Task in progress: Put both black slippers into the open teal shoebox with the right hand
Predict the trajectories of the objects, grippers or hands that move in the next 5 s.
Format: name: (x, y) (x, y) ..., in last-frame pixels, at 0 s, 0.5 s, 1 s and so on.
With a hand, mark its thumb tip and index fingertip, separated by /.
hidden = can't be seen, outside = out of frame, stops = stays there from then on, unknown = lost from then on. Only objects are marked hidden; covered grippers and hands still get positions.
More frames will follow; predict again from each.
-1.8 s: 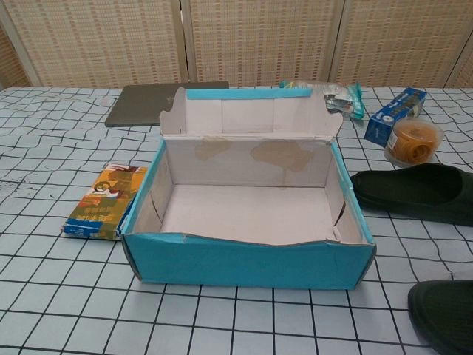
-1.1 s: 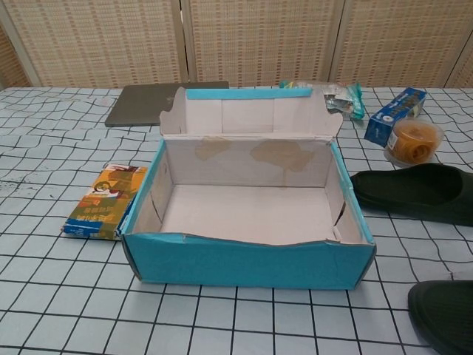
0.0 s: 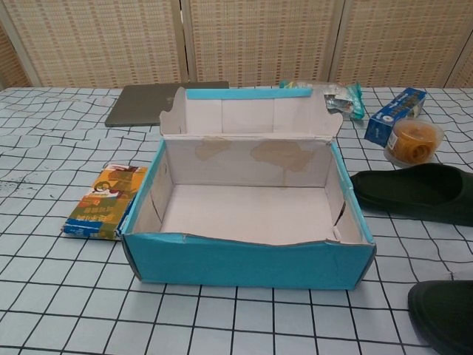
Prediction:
black slipper: (452, 319) (452, 319) (451, 315) (452, 284) (441, 231) (395, 185) (241, 197) (215, 198) (235, 202) (238, 209) (234, 211)
right robot hand: outside outside outside outside outside (443, 207)/(373, 132) (294, 221)/(247, 146) (262, 221)/(226, 152) (277, 226)/(242, 162) (282, 231)/(236, 157) (274, 205)/(228, 129)

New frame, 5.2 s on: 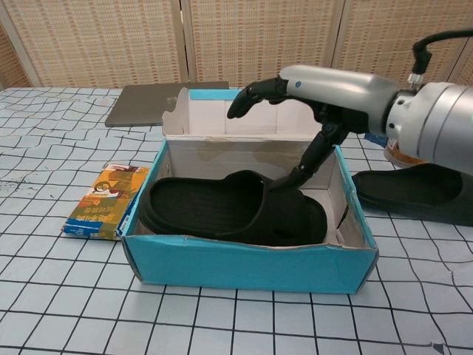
black slipper: (234, 211) (234, 211) (234, 211) (234, 211) (234, 211) (234, 211) (234, 211) (234, 211) (240, 215) (257, 216) (264, 214)
black slipper: (427, 194) (427, 194) (427, 194) (427, 194) (427, 195) (429, 187) (430, 112) (297, 124) (242, 146) (236, 162) (246, 162)
teal shoebox: (251, 200) (251, 200) (251, 200) (251, 200) (251, 200) (251, 200) (251, 200) (251, 200) (256, 198) (274, 193) (279, 189)
right robot hand: (271, 187)/(229, 116) (402, 149)/(375, 103) (471, 181)/(432, 135) (472, 212)/(435, 161) (469, 221)/(429, 167) (470, 209)/(438, 163) (472, 144)/(456, 80) (356, 156)/(305, 87) (295, 172)/(249, 114) (282, 186)/(240, 134) (292, 186)/(250, 135)

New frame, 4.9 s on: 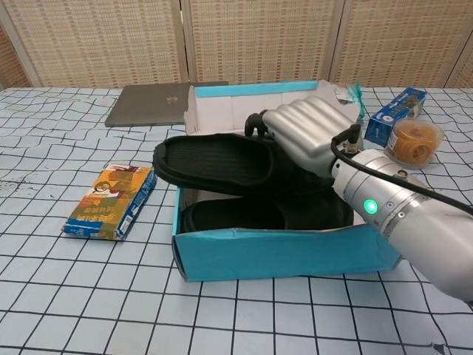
black slipper: (268, 215) (251, 212) (285, 221) (290, 222) (256, 235) (250, 237) (250, 237) (252, 237) (261, 235) (268, 229) (268, 228)
black slipper: (245, 165) (251, 152) (287, 173) (285, 186) (257, 187) (253, 187) (253, 187) (254, 191) (259, 198) (269, 185) (271, 181)
teal shoebox: (284, 189) (262, 187) (296, 189) (299, 187) (263, 202) (257, 205) (257, 205) (259, 204) (269, 200) (278, 197) (279, 197)
right robot hand: (288, 189)/(248, 138) (305, 177)/(260, 121) (333, 198)/(290, 145) (326, 208)/(286, 158) (295, 197)/(255, 135) (292, 186)/(272, 139) (252, 195)/(244, 168) (223, 207)/(223, 194) (227, 216)/(232, 207) (224, 193)/(234, 186) (297, 173)/(309, 166)

